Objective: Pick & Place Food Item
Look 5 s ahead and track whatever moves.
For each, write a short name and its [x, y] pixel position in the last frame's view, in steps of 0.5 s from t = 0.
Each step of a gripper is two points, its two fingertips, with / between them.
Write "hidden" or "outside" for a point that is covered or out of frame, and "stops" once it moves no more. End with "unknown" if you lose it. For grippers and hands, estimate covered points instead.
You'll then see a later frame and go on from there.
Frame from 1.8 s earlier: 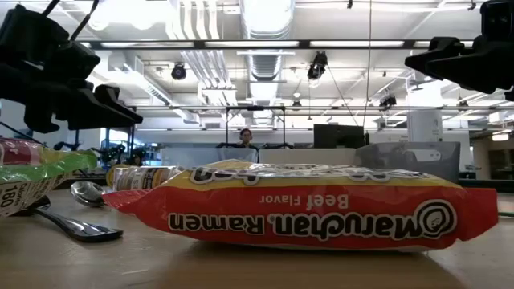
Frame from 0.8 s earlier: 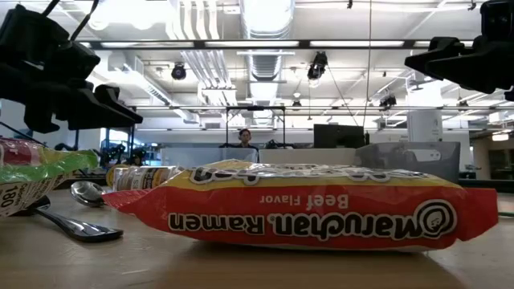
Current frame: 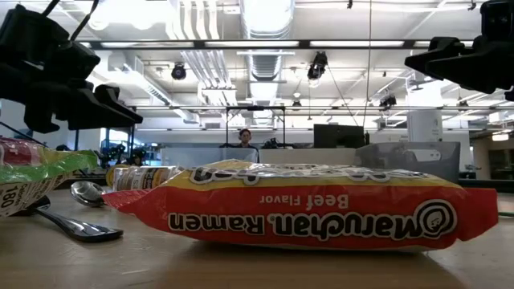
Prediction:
robot's left gripper: [142, 121]/[132, 125] [142, 121]/[132, 125] [142, 121]/[132, 125] [147, 92]/[140, 76] [148, 88]/[141, 72] [138, 102]/[131, 85] [122, 155]/[116, 143] [133, 157]/[130, 148] [131, 169]/[129, 162] [129, 192]/[122, 193] [134, 193]/[131, 196]
robot's right gripper: [426, 69]/[405, 65] [426, 69]/[405, 65] [426, 69]/[405, 64] [424, 65]/[405, 56] [429, 6]/[407, 24] [427, 1]/[404, 29] [415, 18]/[395, 47] stops

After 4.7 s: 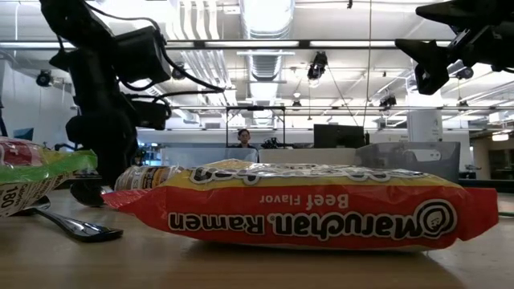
small spice jar: hidden hidden [177, 139] [197, 86] [223, 21] [226, 18] [230, 15] [234, 17] [248, 21] [262, 26] [303, 45]
robot's left gripper: [130, 196]/[124, 199] [135, 193]/[133, 195] [164, 161]/[164, 157] [213, 95]/[212, 84] [234, 40]/[227, 23] [236, 37]/[229, 19] [240, 30]/[234, 12] [241, 29]/[235, 11] [244, 34]/outside [240, 38]/outside [206, 29]/outside
robot's right gripper: [413, 15]/[394, 44] [411, 17]/[393, 46] [389, 19]/[375, 49] [316, 7]/[314, 37] outside/[271, 29] outside/[238, 23] outside/[238, 24] outside/[237, 22] outside/[237, 20] [245, 6]/[250, 26] [302, 35]/[308, 47]

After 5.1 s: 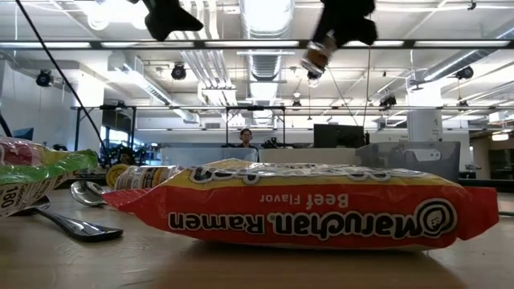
small spice jar: [320, 53] [367, 93] [372, 144] hidden hidden hidden hidden hidden hidden hidden hidden
robot's left gripper: [200, 26]/outside [187, 23]/outside stops
robot's right gripper: [318, 45]/[325, 55] [360, 94]/[371, 97] [364, 139]/[375, 140] [366, 164]/[377, 165] [364, 169]/[375, 171] [364, 165]/[387, 168] [364, 129]/[384, 137] [354, 125]/[363, 123] [333, 182]/[342, 160] [323, 180]/[334, 157] [323, 185]/[336, 163]

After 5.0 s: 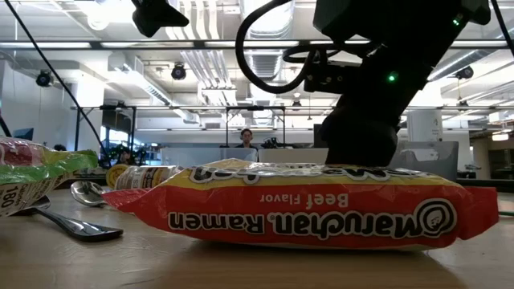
robot's right gripper: [323, 185]/[336, 163] [322, 186]/[336, 163] [331, 191]/[342, 170] [339, 186]/[340, 183] [338, 169]/[338, 169] [371, 169]/[371, 169] [397, 176]/[396, 176] [406, 174]/[404, 178] [416, 207]/[410, 205] [417, 216]/[414, 212] [404, 191]/[404, 191]

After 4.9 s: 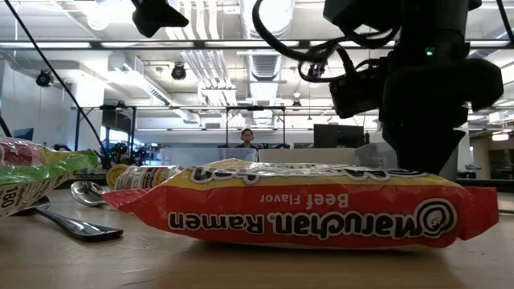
metal utensil: hidden hidden hidden [279, 98] [279, 130] hidden hidden hidden hidden hidden hidden
gray plastic bin: [406, 167] [406, 167] [406, 167] [406, 167] [406, 167] [409, 167] [413, 167] stops
robot's right gripper: [411, 206]/[411, 206] [372, 127]/[372, 127] [324, 92]/[324, 92] [286, 105]/[286, 105] [288, 141]/[288, 141] [296, 159]/[296, 159] [304, 181]/[304, 181] [304, 181]/[304, 181] [301, 181]/[306, 182] [301, 170]/[308, 171] [313, 138]/[317, 137]

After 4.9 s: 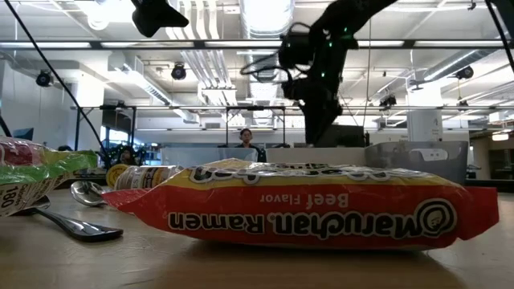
blue and yellow ramen packet: hidden hidden hidden hidden hidden hidden hidden hidden [500, 171] [452, 137] [404, 103]
robot's right gripper: [309, 142]/[314, 143] [322, 113]/[320, 113] [423, 98]/[413, 110] outside outside outside outside outside [478, 156]/[476, 157] [427, 92]/[425, 92] [404, 26]/[403, 27]

